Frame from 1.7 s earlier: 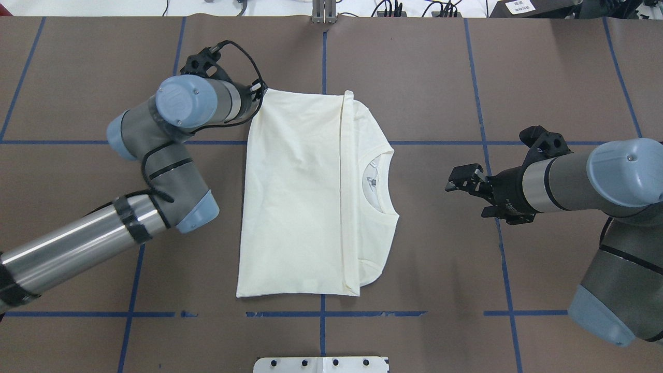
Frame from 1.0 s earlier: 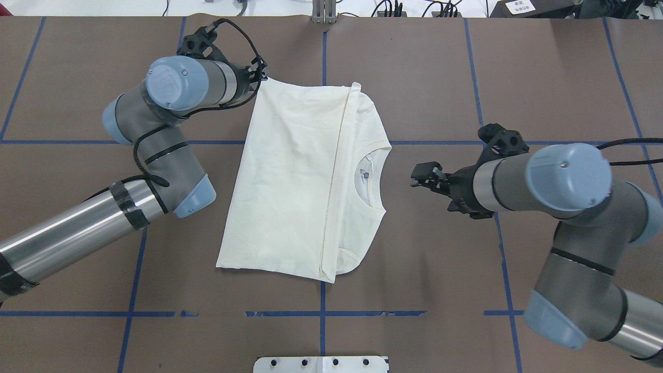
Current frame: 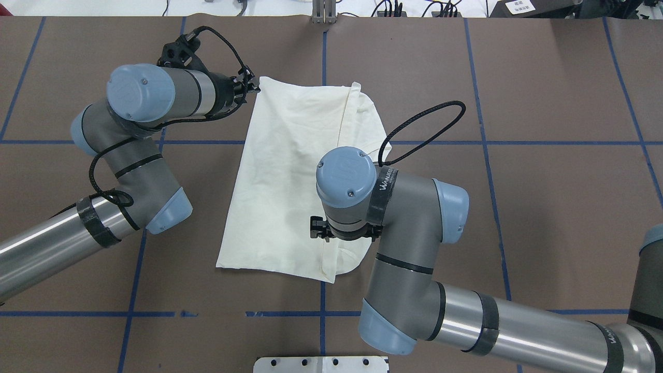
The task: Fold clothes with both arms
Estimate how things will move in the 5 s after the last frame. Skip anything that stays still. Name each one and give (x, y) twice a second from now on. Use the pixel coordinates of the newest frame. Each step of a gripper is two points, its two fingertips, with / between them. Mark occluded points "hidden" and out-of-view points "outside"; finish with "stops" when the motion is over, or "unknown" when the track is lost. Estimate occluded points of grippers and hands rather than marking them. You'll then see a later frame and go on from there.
robot's left gripper: (246, 99)/(259, 88) (246, 101)/(258, 90) (247, 102)/(260, 91) (249, 102)/(261, 90) (249, 102)/(261, 91) (247, 103)/(259, 92) (246, 103)/(259, 91) (246, 103)/(258, 91) (245, 110)/(258, 98) (247, 114)/(260, 102) (248, 116)/(261, 105)
robot's right gripper: (330, 239)/(371, 238) (327, 252)/(367, 246) (320, 256)/(359, 249) (319, 262)/(358, 254) (328, 265)/(366, 257) (384, 271)/(423, 261) (375, 267)/(416, 261) (340, 246)/(379, 262) (334, 252)/(362, 276) stops

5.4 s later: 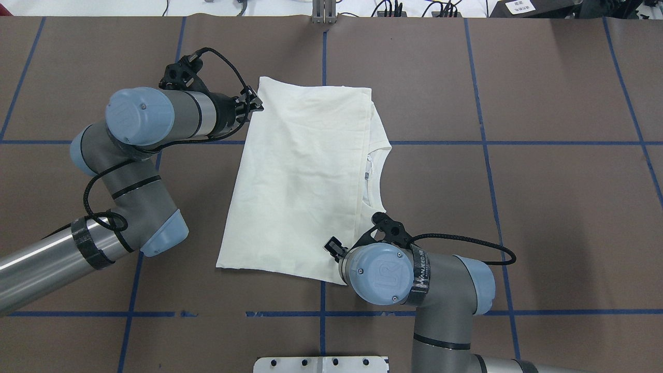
cream T-shirt: (305, 180) (305, 180) (305, 180) (305, 180) (305, 181) (313, 190) (323, 197) (329, 200) stops
robot's left gripper: (249, 117)/(262, 106) (249, 118)/(262, 106) (249, 117)/(262, 106) (248, 118)/(261, 107) (247, 120)/(261, 108) (277, 164)/(291, 150) (277, 239)/(293, 224) (259, 277)/(277, 260) (258, 296)/(277, 279) (257, 315)/(277, 298) (259, 312)/(278, 296)
robot's right gripper: (336, 253)/(363, 276) (338, 256)/(360, 275) (338, 256)/(360, 275) (342, 260)/(357, 273) (347, 267)/(347, 267) (361, 271)/(362, 272) (381, 273)/(382, 274) (392, 270)/(393, 271) stops

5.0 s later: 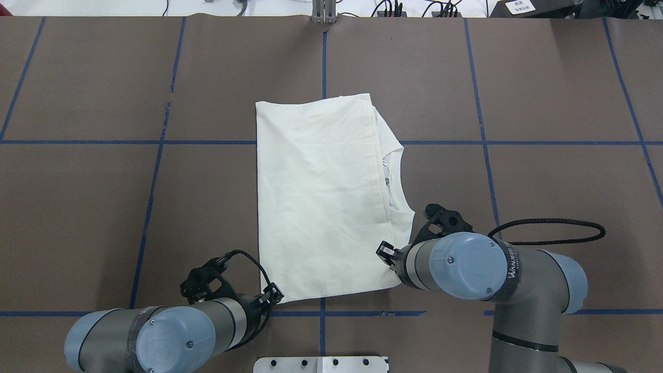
cream T-shirt: (329, 200) (329, 200) (329, 200) (329, 200) (329, 200) (329, 200) (330, 200) (332, 200) (331, 177) (332, 164) (329, 153)
robot's left gripper: (259, 312)/(278, 296) (259, 302)/(278, 286) (258, 304)/(277, 288) (259, 305)/(278, 289) (263, 305)/(279, 291) (268, 302)/(279, 293) (276, 296)/(277, 295) (288, 289)/(289, 288) (279, 214)/(280, 213) (270, 167)/(271, 166) (269, 133)/(270, 132)
robot's right gripper: (394, 266)/(395, 266) (394, 265)/(395, 265) (395, 265)/(396, 265) (396, 266)/(397, 267) (396, 268)/(396, 268) (395, 268)/(396, 269) (395, 270)/(396, 270) (394, 269)/(394, 269) (400, 216)/(400, 216) (382, 151)/(383, 151) (365, 118)/(366, 118)

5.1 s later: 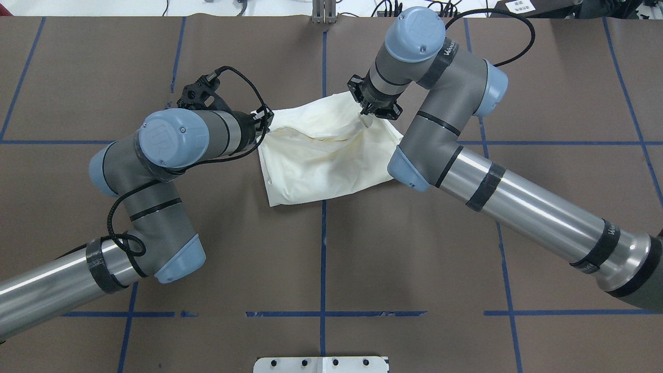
robot's left gripper: (265, 128)/(266, 127) (263, 120)/(264, 119) (264, 121)/(265, 120) (251, 114)/(260, 107) (249, 99)/(262, 89) (251, 97)/(259, 91) (248, 101)/(255, 95) (248, 104)/(256, 97) (270, 118)/(277, 112) (311, 134)/(311, 134) (303, 124)/(303, 124)
robot's right gripper: (364, 112)/(365, 112) (362, 104)/(362, 104) (360, 103)/(361, 104) (352, 88)/(371, 98) (346, 92)/(377, 109) (332, 142)/(344, 148) (325, 128)/(325, 128) (344, 83)/(344, 83) (381, 60)/(381, 60) (411, 50)/(411, 50) (427, 59)/(427, 59)

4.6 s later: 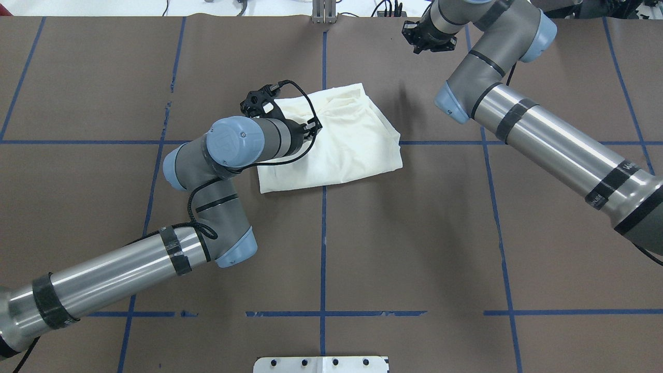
robot's left gripper: (313, 135)/(313, 135) (298, 116)/(298, 116) (239, 60)/(239, 60) (143, 72)/(143, 72) (4, 75)/(4, 75) outside outside outside outside outside outside
robot's right gripper: (416, 51)/(416, 51) (428, 60)/(428, 60) (446, 83)/(446, 83) (503, 110)/(503, 110) (625, 120)/(625, 120) outside outside outside outside outside outside

